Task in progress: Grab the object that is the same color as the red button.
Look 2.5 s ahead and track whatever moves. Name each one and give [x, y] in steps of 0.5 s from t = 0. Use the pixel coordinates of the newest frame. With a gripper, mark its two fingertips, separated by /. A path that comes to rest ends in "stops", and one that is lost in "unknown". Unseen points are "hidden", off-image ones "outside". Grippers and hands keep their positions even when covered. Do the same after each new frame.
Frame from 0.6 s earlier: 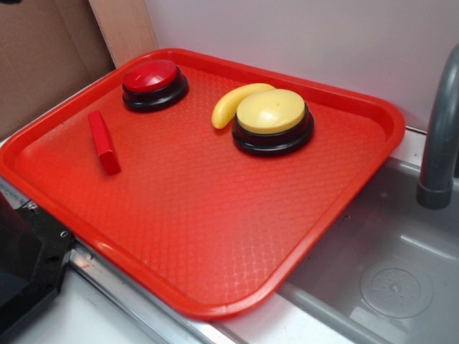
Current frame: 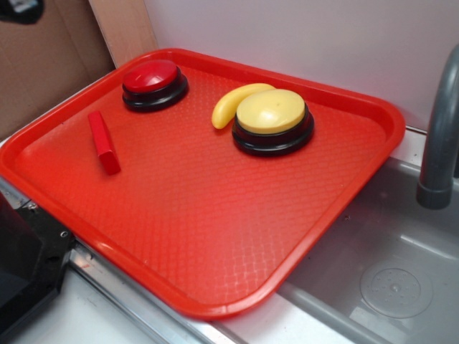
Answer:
red rectangular block: [104, 143] [104, 143] [104, 143] [103, 141] [98, 133] [103, 87]
black robot gripper: [0, 38]/[23, 22] [27, 81]/[72, 65] [55, 122]/[112, 107] [80, 151]/[128, 137] [85, 131]/[110, 128] [93, 73]/[117, 80]

